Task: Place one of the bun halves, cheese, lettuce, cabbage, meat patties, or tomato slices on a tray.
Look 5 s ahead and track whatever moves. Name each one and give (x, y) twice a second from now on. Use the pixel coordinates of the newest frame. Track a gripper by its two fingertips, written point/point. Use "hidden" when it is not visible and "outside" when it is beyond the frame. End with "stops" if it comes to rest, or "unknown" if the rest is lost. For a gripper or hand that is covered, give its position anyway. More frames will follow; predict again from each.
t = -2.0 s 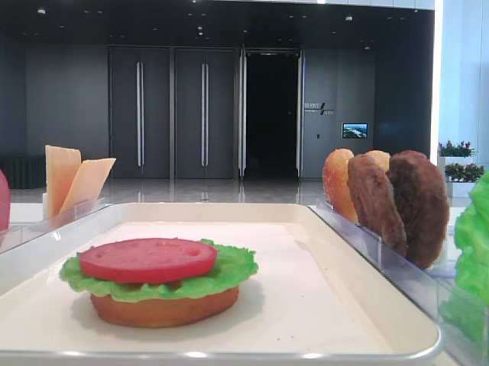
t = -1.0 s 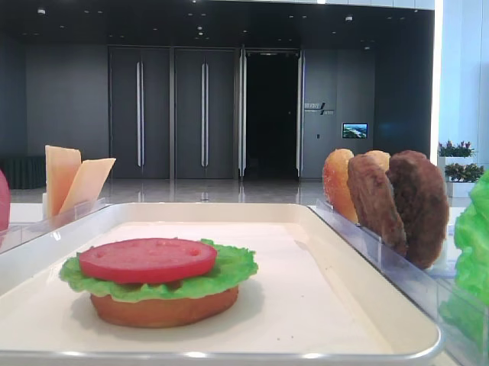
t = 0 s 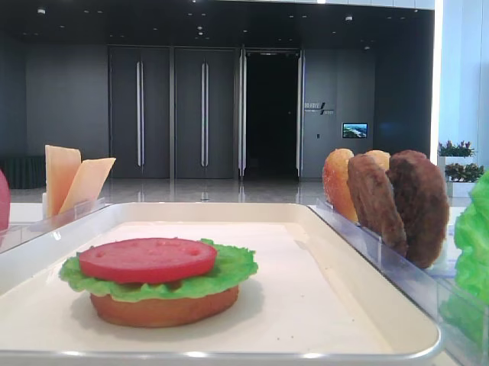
robot's right gripper: outside outside outside outside outside (402, 24)/(476, 34) (326, 67)/(398, 73) (314, 90)/(385, 93) (308, 89)/(377, 93) (306, 111)/(377, 114) (303, 133)/(372, 135)

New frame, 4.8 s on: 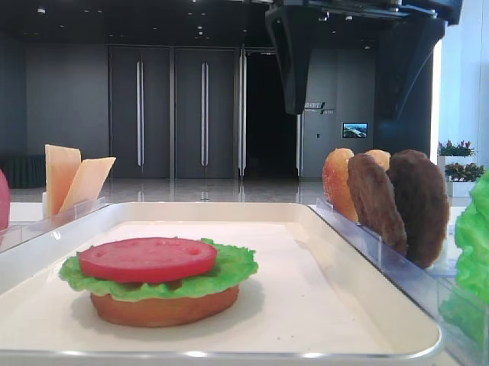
brown meat patty: (377, 207) (377, 207) (377, 207) (377, 207) (377, 208) (375, 209) (376, 210) (378, 210) (372, 193) (337, 128) (356, 108)
robot's right gripper: (302, 117)/(372, 120) (299, 150)/(369, 151) (302, 169)/(371, 168) (302, 177)/(368, 175) (314, 181)/(372, 176) (329, 181)/(370, 176) (343, 179)/(365, 176) (350, 178)/(366, 175) (349, 173)/(365, 171) (307, 88)/(321, 88) (310, 79)/(324, 79)

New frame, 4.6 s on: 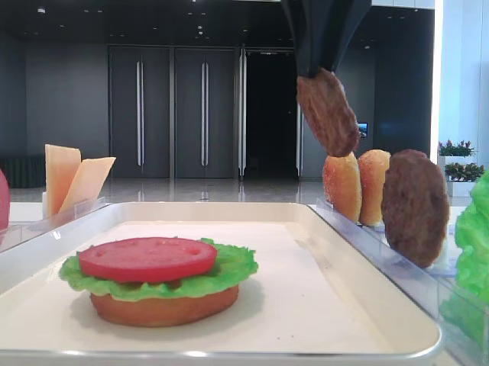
brown meat patty: (328, 112) (362, 107) (397, 101) (435, 88) (475, 52) hidden hidden (460, 2) hidden hidden hidden
robot's right gripper: (306, 81)/(320, 81) (319, 80)/(333, 80) (372, 63)/(386, 64) (421, 67)/(435, 67) (470, 7)/(485, 8) outside outside outside outside outside outside

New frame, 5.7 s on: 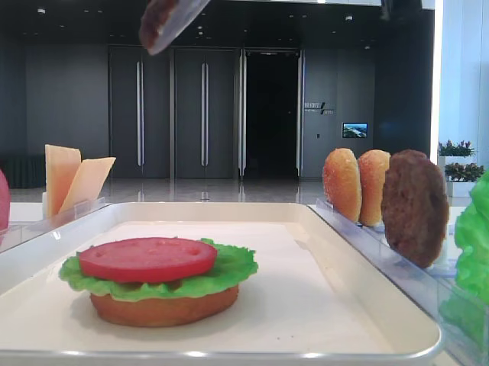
brown meat patty: (183, 3) (187, 53) (170, 91) (153, 111) (137, 131) (125, 147) (118, 158) (135, 164) (132, 179) (128, 195) (118, 181)
robot's right gripper: outside outside/(229, 17) (194, 31)/(204, 54) (199, 54)/(209, 77) (159, 88)/(171, 111) (157, 81)/(170, 103) (147, 94)/(159, 116) (167, 109)/(178, 129) (163, 119)/(173, 140) (163, 141)/(174, 162) (153, 116)/(162, 138)

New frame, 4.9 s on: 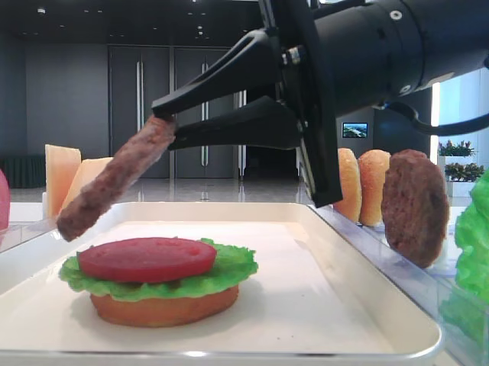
brown meat patty: (117, 178) (120, 192) (121, 204) (121, 208) (121, 210) (132, 223) (141, 239) (143, 244) stops
robot's right gripper: (154, 117)/(163, 140) (151, 126)/(160, 147) (157, 148)/(167, 168) (157, 152)/(168, 172) (155, 148)/(170, 177) (147, 133)/(180, 196) (153, 140)/(201, 214) (182, 135)/(233, 196) (257, 100)/(311, 144) (380, 62)/(435, 71) (425, 27)/(479, 31)

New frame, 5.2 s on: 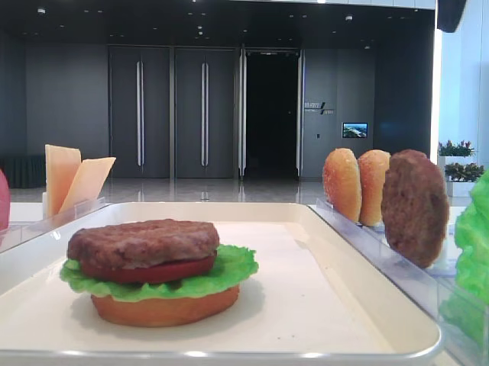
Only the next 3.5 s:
robot's right gripper: (450, 32)/outside outside outside stops

